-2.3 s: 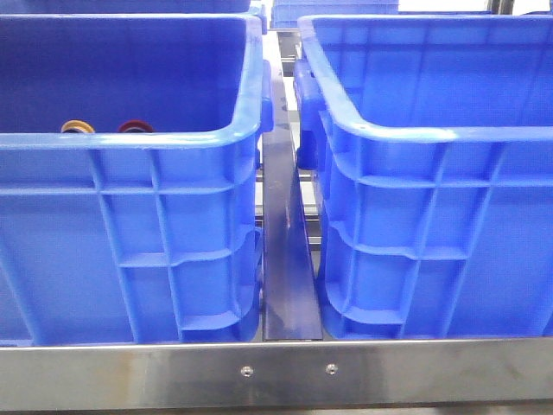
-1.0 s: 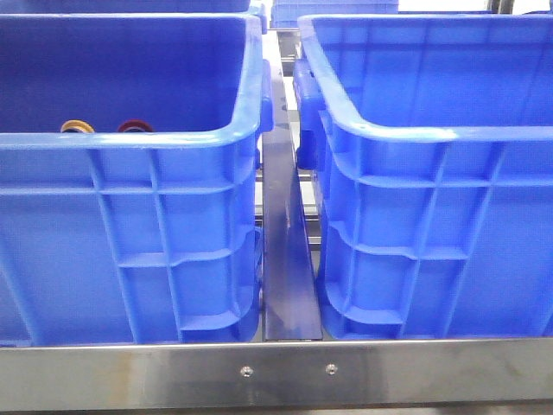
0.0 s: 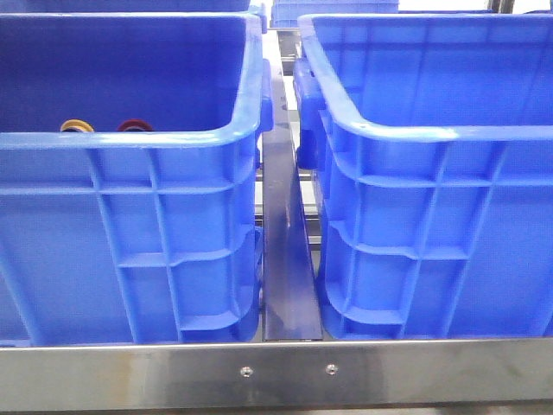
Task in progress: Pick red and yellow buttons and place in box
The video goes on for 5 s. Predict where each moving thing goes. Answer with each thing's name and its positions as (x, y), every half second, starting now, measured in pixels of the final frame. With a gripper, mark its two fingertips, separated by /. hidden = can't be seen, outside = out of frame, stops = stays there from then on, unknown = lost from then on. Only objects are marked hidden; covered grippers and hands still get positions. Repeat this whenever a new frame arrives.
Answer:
yellow push button: (71, 145) (71, 145) (71, 145) (71, 145) (31, 98) (112, 46) (197, 13) (282, 42) stops
left gripper: outside (0, 131)/(53, 124) (19, 161)/(83, 156) (36, 168)/(68, 161) (3, 119)/(43, 104) (86, 60)/(129, 46) (171, 21)/(218, 9) (249, 59)/(304, 45) stops

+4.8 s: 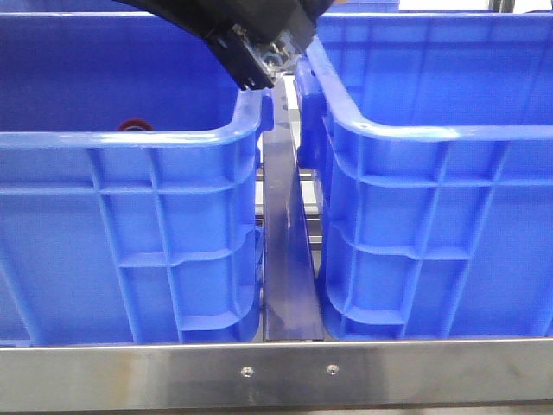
yellow push button: (282, 42) (282, 42) (282, 42) (283, 36) (315, 23) (443, 9) (465, 54) (462, 95) (447, 124) stops
left gripper: (249, 59)/(304, 45) (249, 59)/(304, 45) (249, 58)/(304, 44) (243, 57)/(304, 40) (217, 67)/(299, 38) (221, 67)/(297, 40) stops
right gripper: outside outside (336, 21)/(348, 0) (321, 9)/(324, 0) (325, 5)/(327, 0) outside (467, 22)/(495, 24) (453, 62)/(485, 63) (433, 98)/(465, 96) (431, 104)/(468, 103) (437, 95)/(489, 98)

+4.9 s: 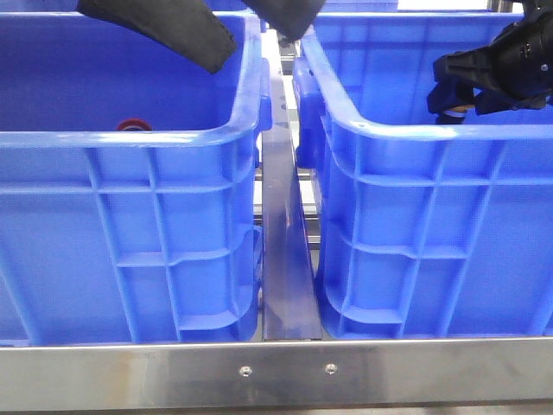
red push button: (132, 145) (132, 145) (132, 145) (132, 145) (132, 145) (132, 145) (132, 145) hidden hidden (122, 63) (177, 43)
left gripper: (222, 65)/(298, 37) (220, 64)/(294, 35) (129, 49)/(211, 23) (15, 41)/(107, 22) (49, 105)/(131, 90) (86, 153)/(162, 145) (107, 168)/(172, 161) (116, 159)/(152, 153) (101, 111)/(141, 104) (100, 68)/(143, 59) (153, 45)/(198, 37)
right gripper: (429, 106)/(480, 109) (467, 51)/(527, 55) outside outside outside outside outside outside outside outside outside

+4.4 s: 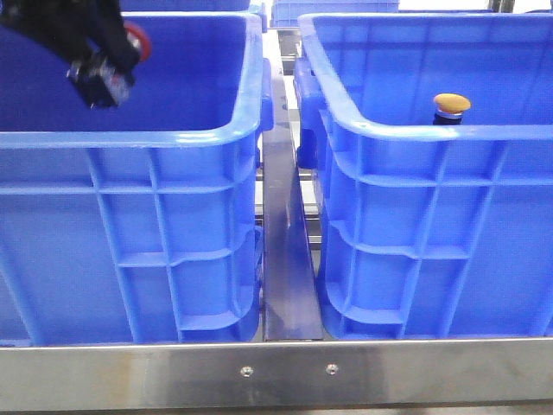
red push button: (111, 67) (166, 47) (220, 28) (264, 12) (264, 12) (266, 12) (312, 10) (426, 25) (525, 55) (543, 96) (533, 121)
left gripper: (89, 73)/(132, 64) (142, 50)/(187, 41) (196, 27)/(241, 18) (239, 9)/(285, 0) (239, 9)/(285, 0) (237, 7)/(286, 0) outside outside outside outside outside
right gripper: outside outside outside outside outside (305, 0)/(312, 0) (346, 0)/(354, 0) (446, 1)/(464, 5) (522, 16)/(544, 20) (533, 61)/(551, 64) (519, 99)/(549, 99)

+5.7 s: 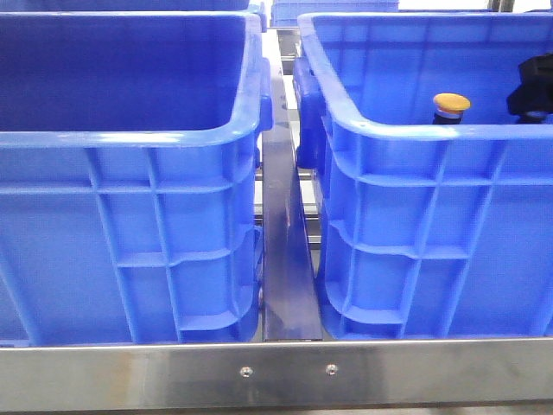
right gripper: (509, 107)/(551, 107) (502, 97)/(551, 99) outside outside outside outside outside outside outside outside outside

